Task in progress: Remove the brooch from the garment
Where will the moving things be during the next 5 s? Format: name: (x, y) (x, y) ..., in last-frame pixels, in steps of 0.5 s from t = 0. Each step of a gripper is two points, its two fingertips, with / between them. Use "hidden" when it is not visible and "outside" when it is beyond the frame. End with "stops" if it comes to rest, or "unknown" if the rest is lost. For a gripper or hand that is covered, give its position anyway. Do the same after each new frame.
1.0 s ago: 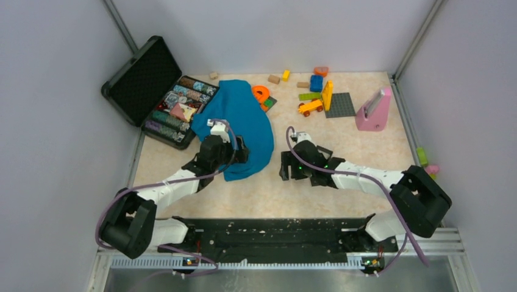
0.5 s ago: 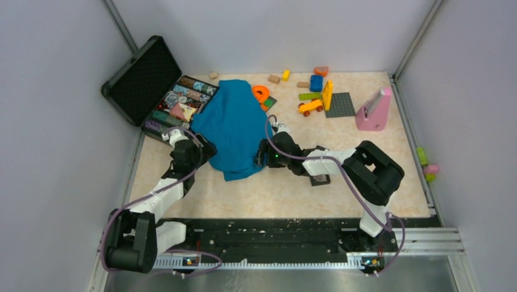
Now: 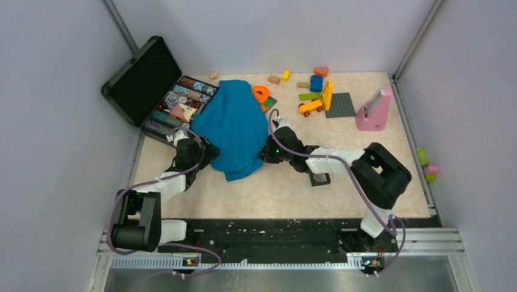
blue garment: (233, 129) (238, 131) (240, 128) (224, 110) (227, 119) (234, 128) (240, 149) (243, 178) (243, 178) (245, 176) (251, 161)
small white brooch: hidden hidden hidden (227, 127) (231, 141) (235, 153) (231, 165) (221, 174) (221, 174) hidden hidden
robot's left gripper: (203, 161)/(218, 149) (215, 156)/(225, 147) (212, 136)/(212, 136) (168, 68)/(168, 68) (192, 60)/(192, 60) (196, 84)/(196, 84) (190, 87)/(210, 77) (191, 143)/(210, 133) (197, 166)/(214, 156) (219, 178)/(230, 169) (238, 142)/(244, 134)
robot's right gripper: (258, 156)/(258, 156) (263, 150)/(263, 150) (272, 142)/(272, 142) (280, 80)/(280, 80) (283, 82)/(283, 82) (280, 101)/(280, 101) (269, 88)/(280, 93) (273, 154)/(287, 153) (295, 162)/(310, 160) (295, 169)/(308, 167) (302, 162)/(315, 161)

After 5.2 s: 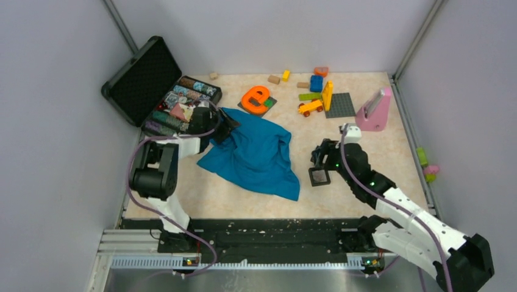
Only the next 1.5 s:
robot's left gripper: (229, 133)/(239, 123) (178, 141)/(199, 135) (173, 147)/(193, 142) (176, 141)/(197, 137)
robot's right gripper: (314, 151)/(328, 152) (346, 141)/(364, 142) (351, 142)/(368, 144) (349, 138)/(372, 141)

